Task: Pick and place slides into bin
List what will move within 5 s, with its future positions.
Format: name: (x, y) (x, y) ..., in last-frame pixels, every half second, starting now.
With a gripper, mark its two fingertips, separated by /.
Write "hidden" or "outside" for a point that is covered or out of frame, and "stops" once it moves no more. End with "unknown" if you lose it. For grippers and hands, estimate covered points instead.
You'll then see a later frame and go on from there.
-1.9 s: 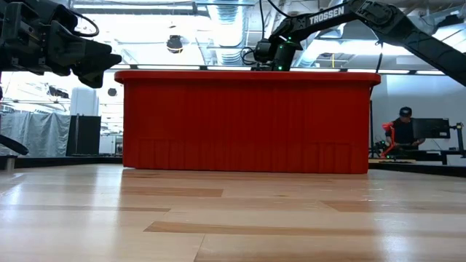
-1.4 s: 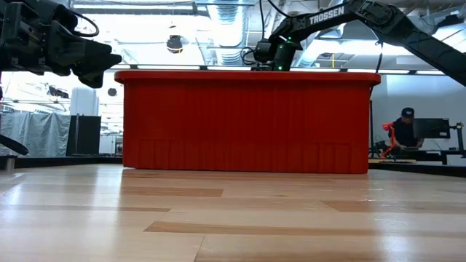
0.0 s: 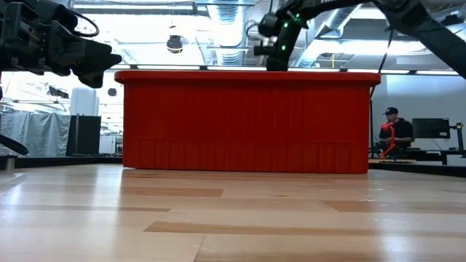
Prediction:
robot's right gripper: (266, 91)/(266, 90) (259, 41)/(260, 41) outside outside outside outside outside (360, 46)/(360, 46) (363, 78)/(363, 78) (372, 113)/(372, 113) (373, 115)/(373, 115)

